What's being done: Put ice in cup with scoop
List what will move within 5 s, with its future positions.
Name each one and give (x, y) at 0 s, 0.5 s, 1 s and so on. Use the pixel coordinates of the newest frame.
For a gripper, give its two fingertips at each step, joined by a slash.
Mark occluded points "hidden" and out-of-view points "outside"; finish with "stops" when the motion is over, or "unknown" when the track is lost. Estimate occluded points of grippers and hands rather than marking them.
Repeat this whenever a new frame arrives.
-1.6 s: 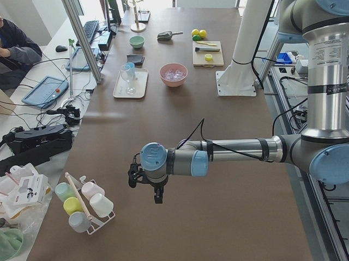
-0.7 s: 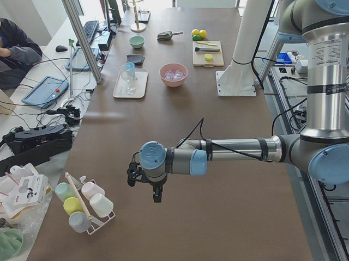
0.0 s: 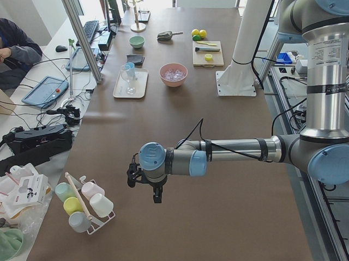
metal scoop: (167, 36) (167, 36) (167, 36) (167, 36) (167, 36) (167, 36) (167, 36) (167, 30) (167, 24) stops
robot's left gripper: (159, 198)/(160, 177) (160, 198)/(161, 178) (157, 186)/(161, 168) (155, 168)/(163, 153) (158, 139)/(169, 128) (165, 113)/(177, 106) (169, 101)/(182, 96) (171, 92)/(185, 90) (167, 94)/(180, 93) (162, 96)/(175, 96) (161, 94)/(173, 95)
robot's right gripper: (175, 2)/outside (176, 8)/(176, 4) (178, 17)/(179, 13) (178, 24)/(178, 19) (178, 31)/(177, 26) (178, 35)/(178, 30) (178, 36)/(178, 34) (179, 33)/(179, 32) (178, 22)/(178, 21) (175, 18)/(173, 17) (175, 17)/(172, 16)

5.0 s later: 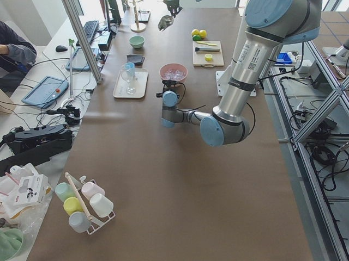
metal scoop: (166, 22) (168, 27) (170, 32) (171, 37) (172, 42) (172, 47) (173, 51) (174, 54) (174, 57) (174, 60) (173, 61)
robot's left gripper: (160, 94)/(173, 95) (162, 92)/(175, 93) (163, 90)/(176, 90) (166, 89)/(179, 89) (168, 88)/(180, 87) stops
robot's right gripper: (175, 17)/(172, 16) (175, 18)/(173, 17) (176, 21)/(173, 21) (175, 25)/(173, 25) (172, 27)/(170, 27) (174, 30)/(171, 30) (177, 35)/(175, 35) (177, 37)/(174, 37) (178, 40)/(175, 40) (178, 43)/(175, 43) (177, 47)/(174, 47)

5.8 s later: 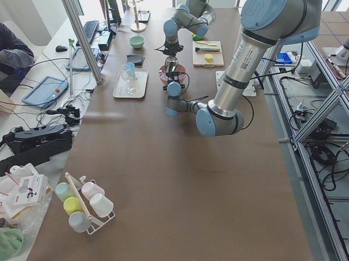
metal scoop: (171, 64) (171, 64) (171, 64) (172, 65) (172, 66) (172, 66) (171, 66) (171, 65) (169, 65) (168, 61) (164, 51)
robot's right gripper: (177, 51)/(174, 50) (177, 52)/(175, 51) (178, 52)/(175, 51) (179, 54)/(177, 53) (179, 56)/(177, 55) (180, 56)/(177, 55) (180, 56)/(178, 55) (180, 57)/(177, 56) (179, 58)/(176, 57) (178, 57)/(176, 56) (174, 49)/(172, 48)

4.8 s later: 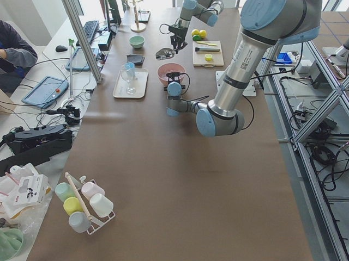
metal scoop: (166, 53) (161, 46) (155, 40) (150, 43) (145, 46) (141, 50) (142, 49) (141, 48) (137, 47) stops
robot's left gripper: (168, 88)/(180, 87) (167, 88)/(179, 87) (166, 89)/(178, 88) (166, 90)/(178, 89) (163, 90)/(176, 89) (156, 90)/(168, 87) (149, 95)/(161, 90) (137, 110)/(148, 105) (134, 130)/(145, 122) (142, 164)/(149, 150) (156, 191)/(158, 173)
robot's right gripper: (176, 52)/(174, 51) (169, 44)/(167, 43) (165, 43)/(163, 41) (158, 42)/(156, 41) (155, 41)/(154, 39) (156, 44)/(155, 42) (157, 42)/(156, 40) (155, 39)/(154, 38) (150, 38)/(149, 36) (150, 37)/(149, 35) (151, 35)/(150, 34)

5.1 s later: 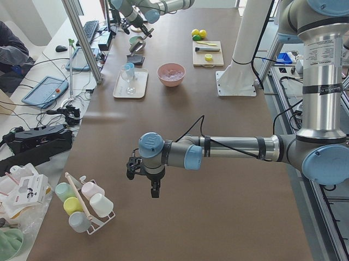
metal scoop: (137, 45) (143, 34) (148, 24) (159, 23) (164, 29) (168, 37) (172, 44) stops
robot's left gripper: (157, 194)/(159, 175) (160, 200)/(159, 180) (160, 201)/(159, 181) (160, 199)/(159, 179) (160, 199)/(159, 179) stops
robot's right gripper: (152, 35)/(150, 33) (153, 29)/(152, 27) (163, 20)/(162, 18) (172, 22)/(172, 20) (179, 32)/(179, 30) (184, 42)/(184, 41) (184, 45)/(184, 44) (184, 47)/(184, 43) (177, 37)/(179, 32) (170, 15)/(170, 10) (175, 2)/outside

